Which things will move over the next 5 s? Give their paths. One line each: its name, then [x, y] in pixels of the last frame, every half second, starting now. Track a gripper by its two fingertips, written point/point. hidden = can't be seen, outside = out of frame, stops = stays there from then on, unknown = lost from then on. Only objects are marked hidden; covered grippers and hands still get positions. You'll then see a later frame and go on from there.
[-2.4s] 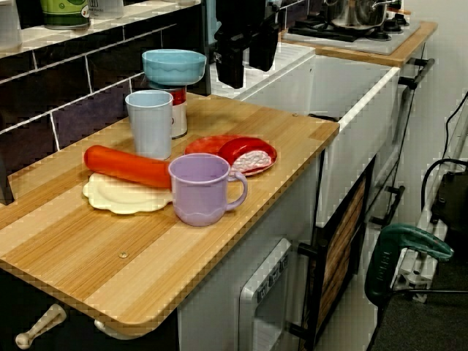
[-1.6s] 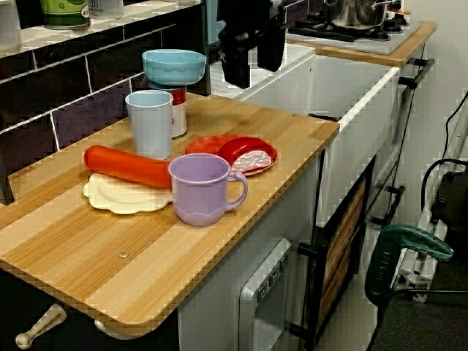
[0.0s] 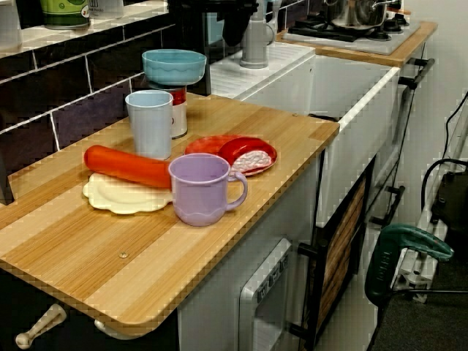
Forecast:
blue bowl: [174, 67] [174, 67] [174, 68] [174, 68] [176, 69] [186, 62] [200, 49] [207, 60] [214, 70] [221, 81] [213, 86]
black robot gripper: [183, 47]/[230, 45] [182, 62]/[226, 61] [185, 72]/[220, 72] [193, 74]/[212, 75] [198, 69]/[213, 72] [208, 58]/[222, 63] [223, 45]/[236, 50] [229, 56]/[242, 61] [236, 67]/[248, 72] [242, 79]/[254, 83] [233, 83]/[245, 88]

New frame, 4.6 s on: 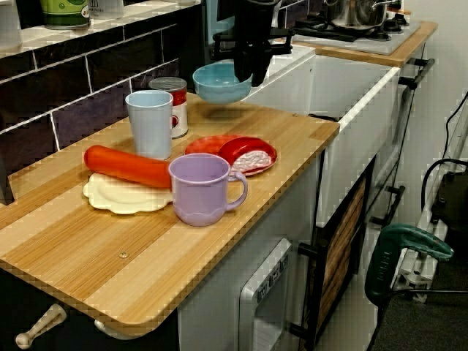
blue bowl: [222, 83] [213, 87] [215, 93] [216, 100] [218, 103] [219, 106] stops
black robot gripper: [244, 81]/[255, 86] [234, 85]/[245, 90] [235, 91]/[247, 95] [237, 97]/[249, 101] [234, 102]/[255, 100] [231, 105]/[263, 99] [231, 99]/[265, 90] [231, 91]/[266, 78] [234, 86]/[265, 70] [239, 88]/[260, 68] [245, 95]/[256, 75]

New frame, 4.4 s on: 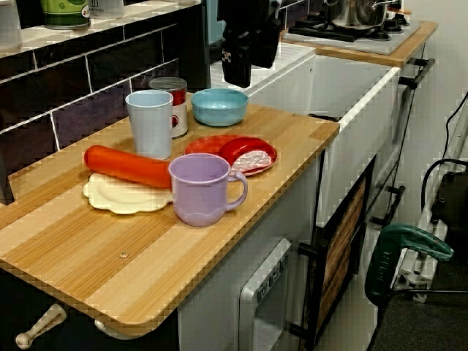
black robot gripper: [238, 86]/[261, 67] [244, 94]/[257, 73] [249, 101]/[253, 80] [256, 110]/[252, 88] [269, 123]/[263, 103] [273, 124]/[262, 105] [277, 125]/[260, 106] [279, 132]/[257, 113] [281, 138]/[254, 121] [279, 145]/[249, 127] [273, 152]/[243, 133]

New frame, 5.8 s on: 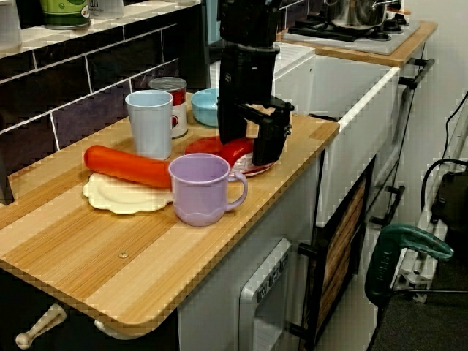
red and white toy sushi: [247, 154] [244, 140] [242, 125] [245, 103] [252, 76] [234, 66] [217, 57] [214, 60] [222, 72] [222, 87] [217, 103]
black robot gripper: [265, 162]/[234, 143] [259, 147]/[235, 130] [253, 132]/[236, 118] [253, 110]/[242, 97] [257, 83]/[253, 70] [239, 74]/[237, 61] [221, 64]/[221, 52] [218, 68]/[219, 55] [225, 79]/[227, 67] [230, 91]/[232, 76] [235, 104]/[235, 84]

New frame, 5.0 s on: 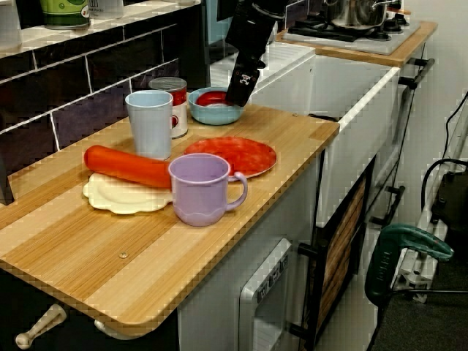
black robot gripper: [235, 104]/[235, 84] [235, 97]/[234, 78] [229, 92]/[229, 73] [215, 91]/[217, 72] [203, 91]/[208, 73] [195, 95]/[202, 78] [186, 99]/[197, 82] [183, 101]/[195, 84] [181, 102]/[195, 85] [181, 102]/[195, 85] [177, 102]/[191, 85]

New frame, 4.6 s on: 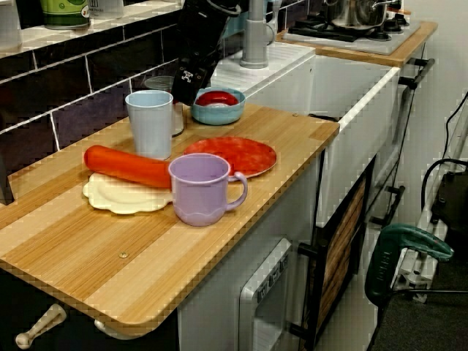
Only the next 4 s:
red and white soup can: [165, 106] [162, 106] [159, 106] [156, 107] [153, 107] [150, 107] [147, 108] [144, 109] [143, 109]
black robot gripper: [181, 102]/[195, 86] [176, 102]/[190, 85] [170, 101]/[184, 84] [164, 100]/[178, 83] [163, 106]/[176, 88] [162, 112]/[175, 93] [162, 116]/[174, 97] [164, 114]/[174, 97] [165, 113]/[173, 97]

